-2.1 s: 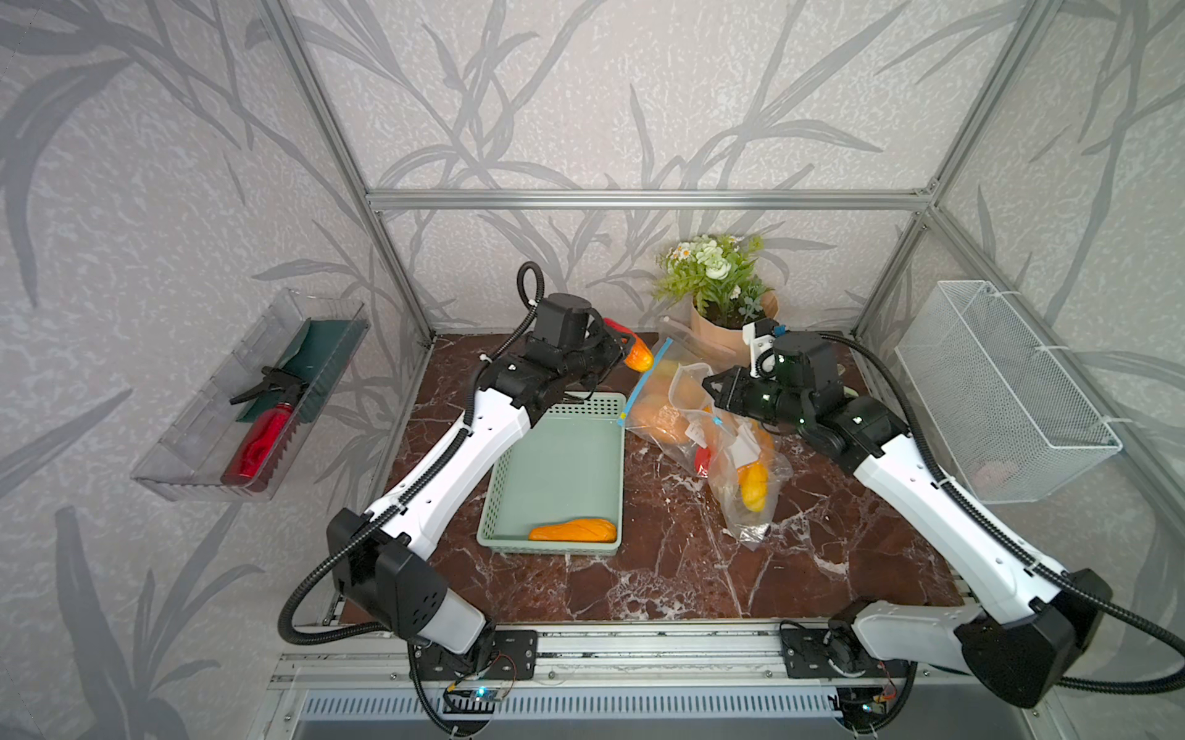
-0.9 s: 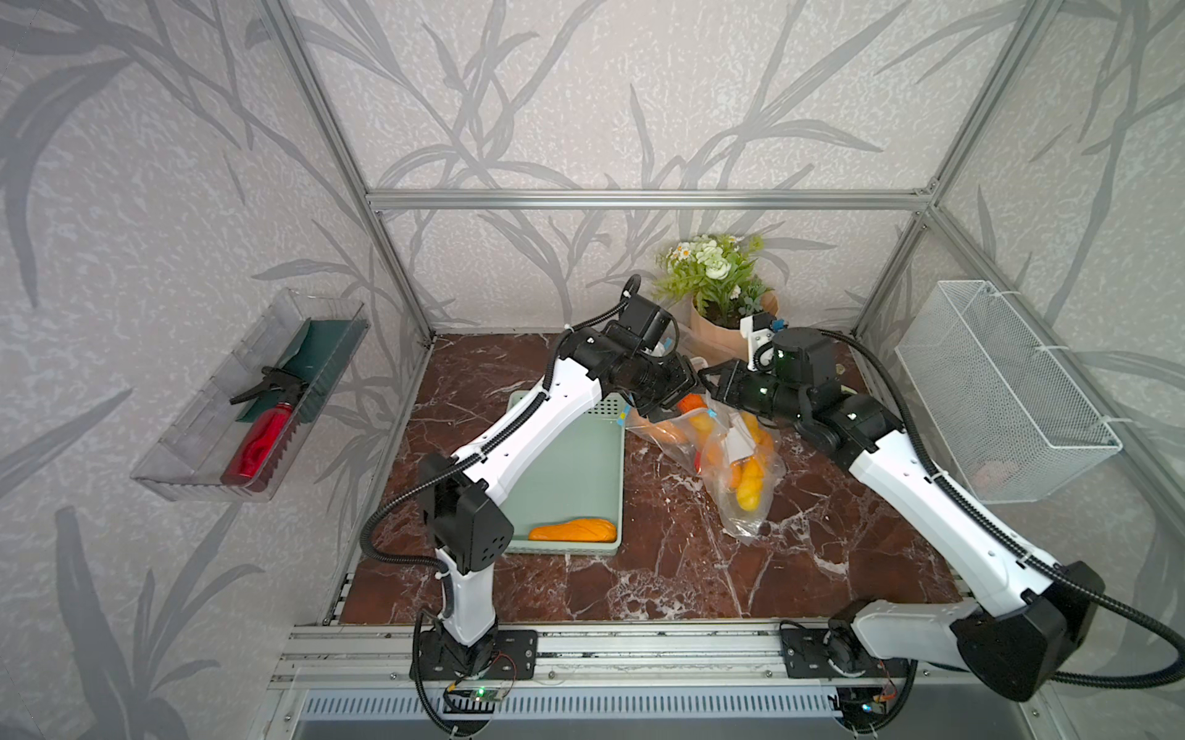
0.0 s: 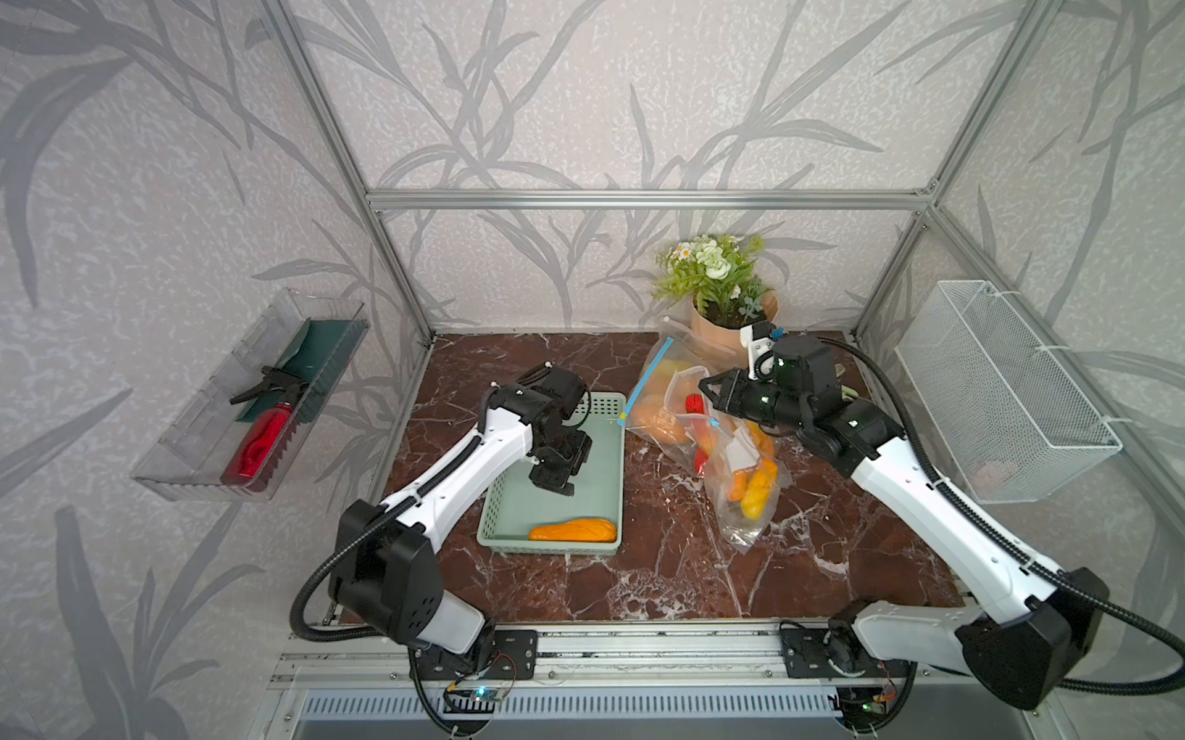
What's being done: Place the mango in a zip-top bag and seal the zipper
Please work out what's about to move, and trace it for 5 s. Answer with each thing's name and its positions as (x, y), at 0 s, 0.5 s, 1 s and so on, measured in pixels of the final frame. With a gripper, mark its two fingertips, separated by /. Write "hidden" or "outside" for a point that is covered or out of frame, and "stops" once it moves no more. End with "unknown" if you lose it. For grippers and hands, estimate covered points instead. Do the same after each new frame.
long orange mango: (574, 531) (574, 531) (581, 518) (588, 502) (607, 477) (633, 441) (660, 406) (678, 394) (689, 408) (697, 436) (704, 442)
left gripper: (572, 492)/(548, 487) (576, 527)/(557, 518) (577, 513)/(563, 512) (580, 482)/(564, 493) (596, 452)/(580, 465) (623, 419)/(609, 433) (650, 387)/(638, 401) (671, 377)/(659, 392) (686, 386)/(670, 407) (676, 376)/(655, 415) (678, 388)/(661, 427)

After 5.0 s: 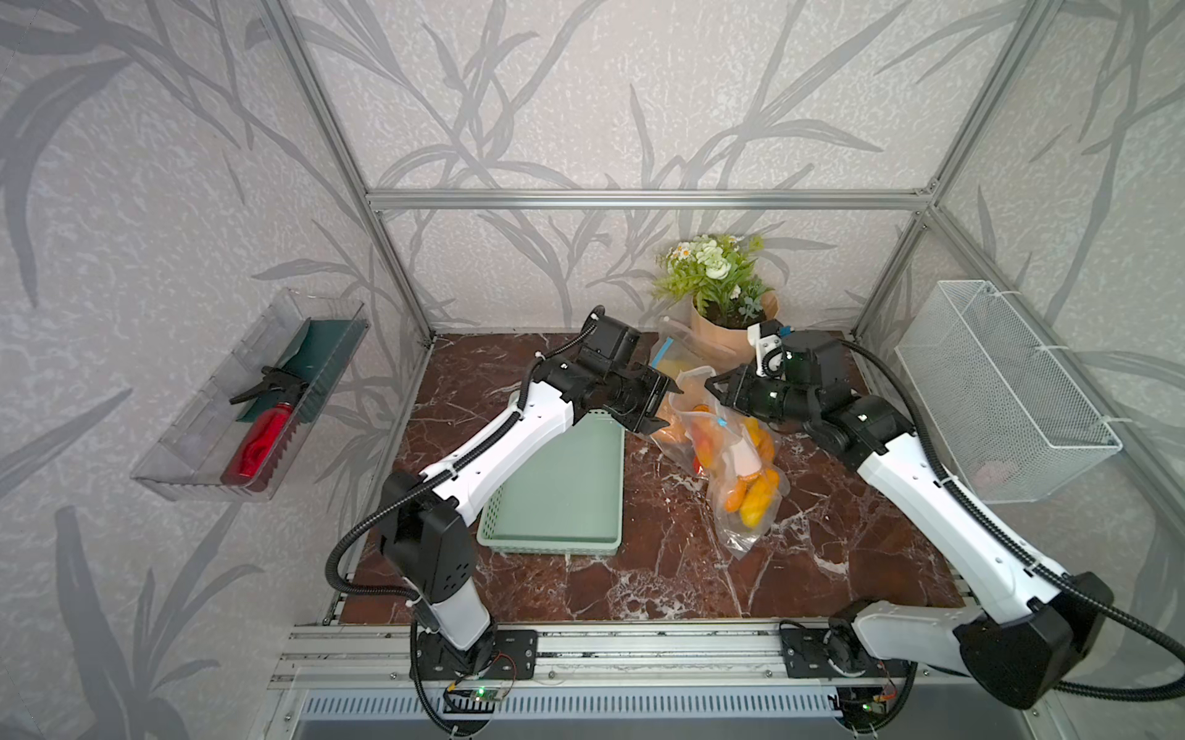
red-orange mango: (711, 437) (722, 440) (730, 439) (731, 442) (738, 441) (755, 438) (764, 408) (677, 396) (667, 425) (660, 435) (652, 444)
long orange mango: (704, 442) (724, 455) (726, 470) (728, 472) (732, 473) (744, 475) (746, 440) (681, 423) (683, 459) (675, 466) (666, 474)
clear zip-top bag: (735, 461) (737, 457) (739, 454) (741, 455) (746, 456) (759, 459) (758, 423) (684, 390) (693, 423) (686, 436) (678, 449)
left gripper: (678, 388)/(661, 427) (705, 392)/(689, 414) (717, 375)/(706, 386) (718, 374)/(707, 385) (720, 365)/(707, 383) (726, 344)/(705, 379) (696, 322)/(682, 355) (631, 373)/(620, 404) (621, 420)/(606, 448) (642, 408)/(628, 434) (663, 397)/(650, 419)
right gripper: (704, 381)/(707, 388) (707, 374)/(711, 381) (737, 383)/(741, 391) (739, 403)/(744, 411) (751, 388)/(756, 396) (767, 383)/(772, 390) (773, 333)/(778, 341) (699, 360)/(703, 367) (743, 402)/(747, 409) (718, 405)/(722, 412) (693, 407)/(696, 415)

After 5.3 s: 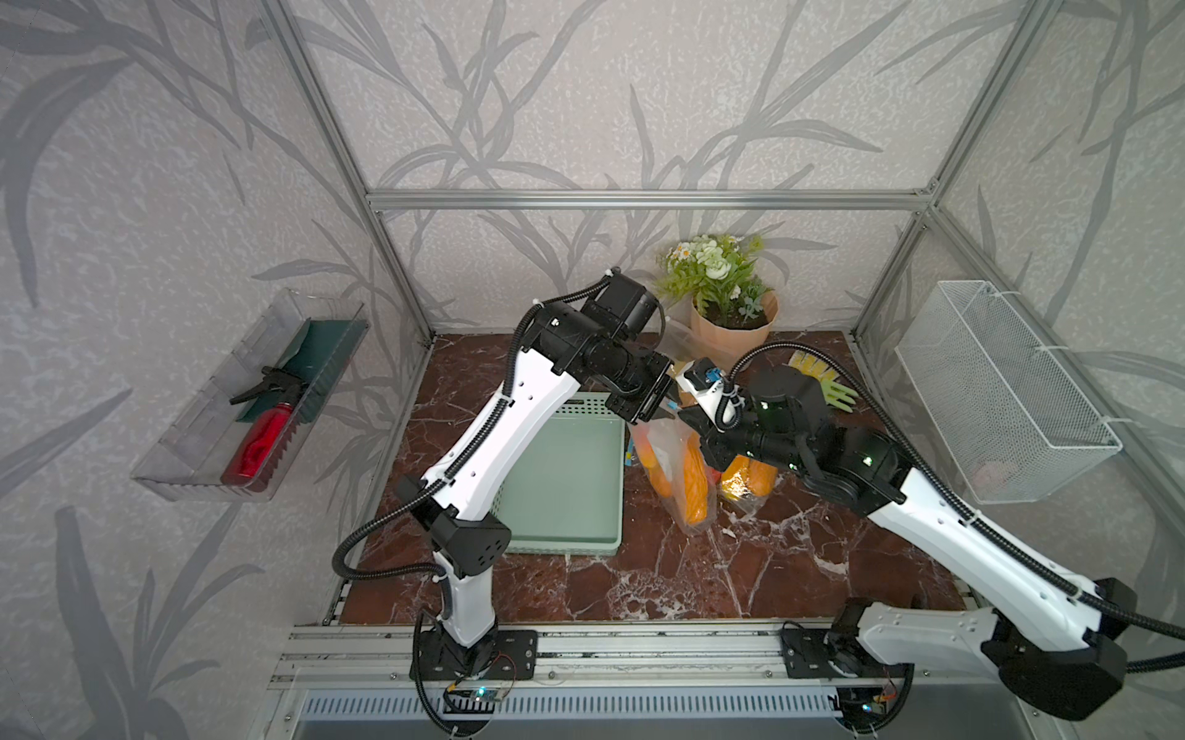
red-orange mango: (648, 450) (652, 449) (655, 448) (659, 451) (658, 456) (658, 461) (660, 462) (665, 458) (668, 455) (670, 457) (681, 458)
clear zip-top bag: (674, 457) (676, 457) (678, 457) (684, 456) (690, 454) (695, 451) (698, 447) (699, 442) stops
left gripper: (676, 390)/(663, 411) (669, 383)/(656, 401) (662, 376)/(649, 392) (654, 369)/(641, 384) (647, 366)/(636, 380) (641, 363)/(631, 376) (620, 355)/(609, 369) (576, 340)/(562, 358) (503, 369)/(486, 376) (481, 417)/(458, 417) (475, 427)/(451, 425)
right gripper: (678, 409)/(681, 416) (689, 410)/(693, 418) (700, 412)/(704, 419) (717, 412)/(721, 419) (737, 408)/(741, 415) (756, 404)/(762, 411) (774, 398)/(778, 408) (788, 388)/(787, 408) (796, 415)/(791, 438) (774, 443)/(771, 464) (771, 450)/(771, 469)

